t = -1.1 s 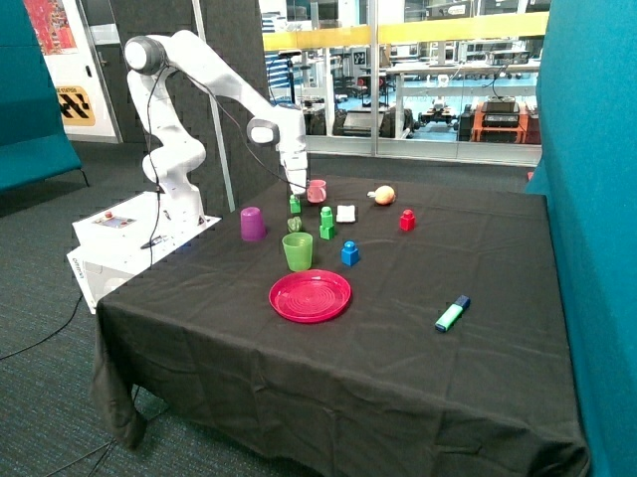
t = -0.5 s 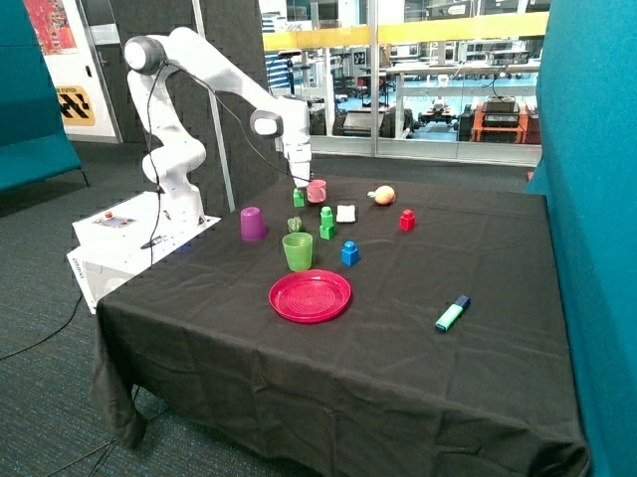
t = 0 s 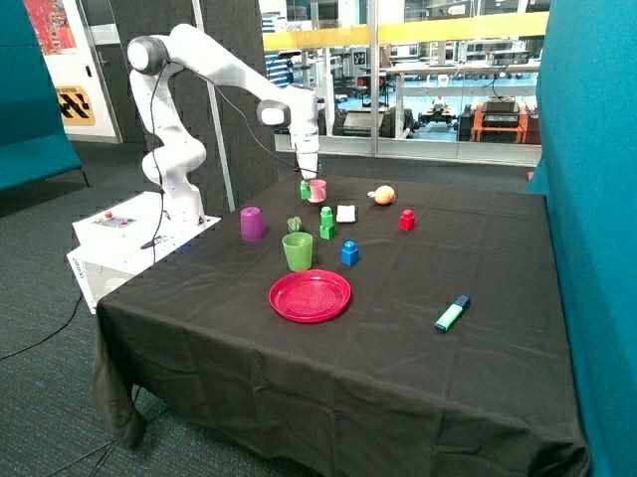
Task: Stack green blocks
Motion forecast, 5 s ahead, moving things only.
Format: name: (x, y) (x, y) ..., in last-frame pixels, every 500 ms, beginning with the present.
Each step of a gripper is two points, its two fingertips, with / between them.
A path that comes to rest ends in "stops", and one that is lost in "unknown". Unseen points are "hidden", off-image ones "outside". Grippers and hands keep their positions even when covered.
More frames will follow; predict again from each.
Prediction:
green toy block: (306, 191) (311, 188) (317, 186) (322, 187) (325, 189) (327, 191) (328, 194) (329, 195) (329, 196) stops
gripper: (309, 185)/(308, 183) (315, 182)/(314, 179) (320, 180)/(319, 178) (325, 181)/(324, 178) (327, 183)/(327, 180) (330, 184)/(330, 181) (331, 186)/(331, 183) (331, 188)/(332, 185) stops

